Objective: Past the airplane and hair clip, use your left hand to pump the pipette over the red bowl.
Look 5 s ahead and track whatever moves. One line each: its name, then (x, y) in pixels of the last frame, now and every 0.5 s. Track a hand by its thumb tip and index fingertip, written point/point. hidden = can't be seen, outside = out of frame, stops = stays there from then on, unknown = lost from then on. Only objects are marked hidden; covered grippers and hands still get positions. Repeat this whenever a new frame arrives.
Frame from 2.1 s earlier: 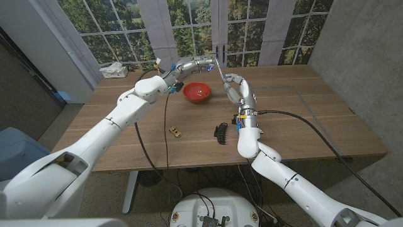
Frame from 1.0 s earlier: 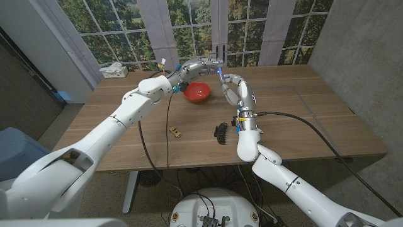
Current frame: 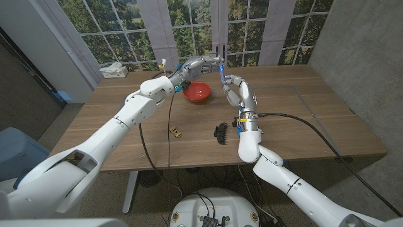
clear plastic pipette: (222, 74) (223, 74) (222, 76) (218, 76) (212, 75) (206, 73) (200, 70) (195, 68) (190, 67) (187, 67) (186, 67)
left robot hand: (224, 59)/(222, 66) (224, 59)/(222, 66) (223, 58)/(221, 66) (220, 58)/(216, 65) (213, 59)/(210, 65) (207, 57)/(203, 63) (200, 54)/(197, 60) (195, 53)/(192, 58) (191, 52)/(188, 57) (187, 52)/(183, 57) (186, 53)/(182, 57)
right robot hand: (224, 81)/(225, 78) (223, 83)/(230, 75) (225, 82)/(235, 76) (235, 80)/(239, 79) (247, 79)/(244, 81) (254, 77)/(246, 81) (259, 76)/(248, 82) (262, 77)/(250, 83) (263, 76)/(249, 83) (262, 75)/(247, 83) (259, 75)/(243, 82)

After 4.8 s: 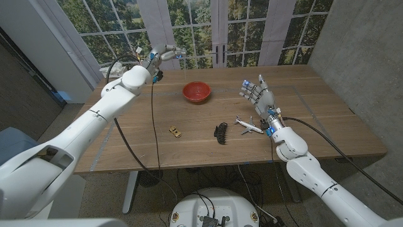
left robot hand: (185, 52)/(182, 57) (187, 53)/(183, 58) (188, 54)/(184, 58) (190, 54)/(186, 58) (191, 54)/(187, 57) (191, 53)/(188, 56) (191, 52)/(188, 54) (191, 52)/(188, 53) (190, 52)/(189, 51) stops
right robot hand: (260, 75)/(244, 83) (257, 74)/(242, 81) (253, 74)/(239, 80) (250, 73)/(237, 78) stops

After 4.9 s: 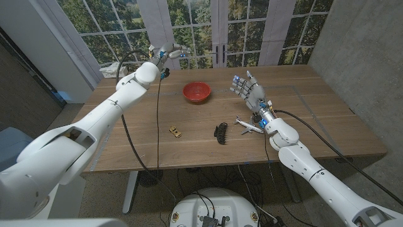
left robot hand: (190, 52)/(190, 50) (190, 52)/(190, 50) (189, 52)/(190, 50) (189, 51)/(190, 50) (188, 51)/(190, 49) (189, 51)/(190, 49) (189, 50)/(189, 49) (190, 50)/(188, 49) (188, 50)/(185, 51) (186, 51)/(182, 54) (183, 51)/(179, 56)

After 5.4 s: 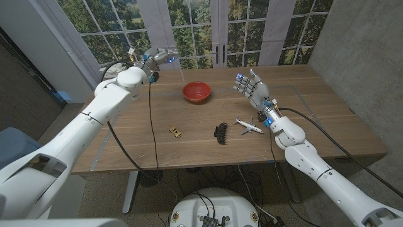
clear plastic pipette: (181, 69) (174, 73) (169, 79) (164, 85) (159, 90) (157, 95) (156, 101) (157, 103) stops
left robot hand: (178, 53)/(173, 59) (171, 58)/(167, 65) (164, 64)/(160, 71) (159, 69)/(155, 77) (153, 75)/(150, 83) (151, 82)/(148, 90) (152, 87)/(147, 94) (154, 90)/(148, 97) (156, 91)/(145, 96) (157, 87)/(140, 86) (157, 77)/(141, 72)
right robot hand: (251, 69)/(238, 75) (251, 68)/(239, 74) (251, 65)/(240, 71) (253, 62)/(241, 68) (254, 59)/(243, 64) (255, 58)/(244, 62) (258, 57)/(246, 62) (259, 58)/(247, 61) stops

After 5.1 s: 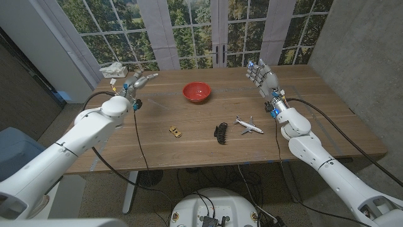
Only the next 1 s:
left robot hand: (157, 74)/(142, 69) (158, 66)/(149, 62) (156, 59)/(157, 68)

